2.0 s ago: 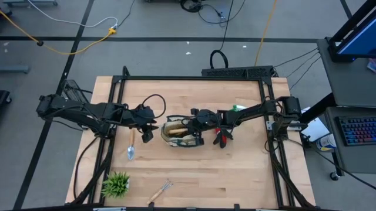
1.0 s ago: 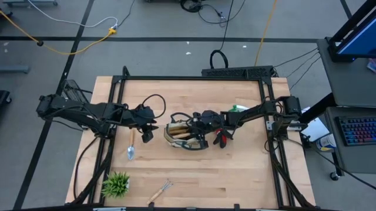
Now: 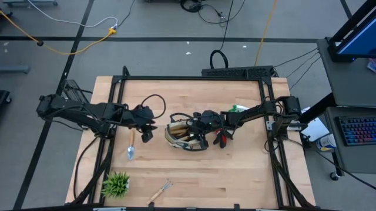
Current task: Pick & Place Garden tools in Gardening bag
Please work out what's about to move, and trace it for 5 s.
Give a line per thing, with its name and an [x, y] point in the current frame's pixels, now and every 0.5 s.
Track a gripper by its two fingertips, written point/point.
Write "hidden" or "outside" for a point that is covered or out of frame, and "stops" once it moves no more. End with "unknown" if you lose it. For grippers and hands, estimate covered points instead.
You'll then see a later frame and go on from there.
robot's left gripper: [155, 123]/[157, 127] [147, 126]/[150, 130] [141, 132]/[145, 135] [137, 133]/[140, 136] [132, 133]/[136, 136] [132, 132]/[136, 135] [132, 134]/[136, 136] [130, 138]/[134, 140] [126, 141]/[130, 143] stops
robot's right gripper: [188, 136]/[187, 130] [185, 136]/[183, 130] [183, 138]/[181, 131] [181, 137]/[180, 130] [180, 137]/[179, 131] stops

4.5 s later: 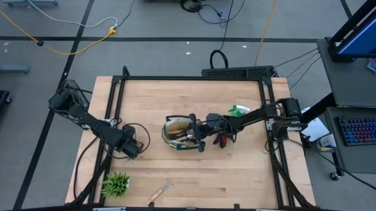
small trowel with wooden handle: [131, 145] hidden hidden hidden [140, 139] [145, 136] [147, 134] [150, 133] [153, 132] [156, 131] [159, 130]
robot's left gripper: [127, 141]/[131, 143] [129, 142]/[131, 143] [130, 142]/[132, 143] [134, 139]/[136, 140] [140, 137]/[142, 138] [146, 135]/[147, 136] [149, 133]/[150, 135] [153, 132]/[154, 134] [154, 129]/[156, 132] [157, 128]/[158, 130] [161, 128]/[163, 130]

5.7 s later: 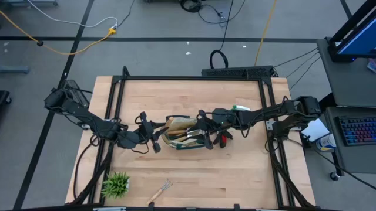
small trowel with wooden handle: [162, 129] [164, 130] [168, 126] [173, 126] [175, 129] [176, 131] [177, 132] [177, 131] stops
robot's left gripper: [168, 124]/[169, 127] [170, 123]/[171, 126] [174, 119]/[175, 122] [178, 121]/[179, 124] [177, 128]/[177, 130] [178, 133]/[178, 136] [178, 132]/[179, 135] [178, 130]/[179, 132] [179, 127]/[179, 130] stops
robot's right gripper: [189, 137]/[188, 131] [191, 137]/[190, 131] [196, 134]/[195, 128] [199, 134]/[198, 127] stops

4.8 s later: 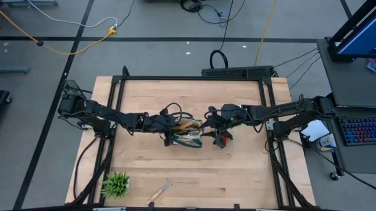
robot's left gripper: [180, 125]/[181, 130] [180, 123]/[181, 130] [183, 122]/[184, 129] [183, 122]/[184, 128] [182, 121]/[183, 128] [181, 132]/[181, 139] [179, 140]/[179, 147] [175, 149]/[175, 156] [171, 158]/[171, 165] [167, 163]/[166, 169] [164, 168]/[163, 174]

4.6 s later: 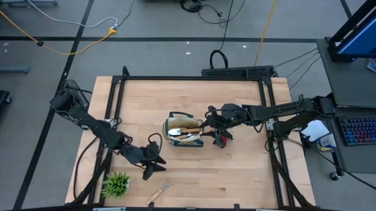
robot's left gripper: [166, 164]/[166, 170] [164, 169]/[163, 175] [162, 175]/[161, 181] [160, 180]/[160, 186] [158, 183]/[158, 190] [158, 185]/[159, 191] [160, 185]/[160, 192] [160, 185]/[160, 192] [159, 186]/[159, 193] [159, 189]/[160, 196] [156, 191]/[157, 198]

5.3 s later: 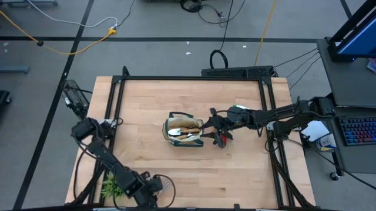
small rake with wooden handle: [159, 192] [159, 192] [158, 193] [158, 193] [158, 193] [158, 193] [162, 188] [167, 183] [173, 176] [177, 166] [177, 156]
robot's left gripper: [155, 192]/[156, 199] [155, 191]/[156, 198] [154, 190]/[156, 198] [155, 190]/[156, 198] [155, 191]/[156, 196] [157, 189]/[157, 192] [162, 185]/[162, 188] [166, 180]/[167, 183] [171, 173]/[171, 176] [176, 163]/[176, 167] [179, 156]/[179, 159]

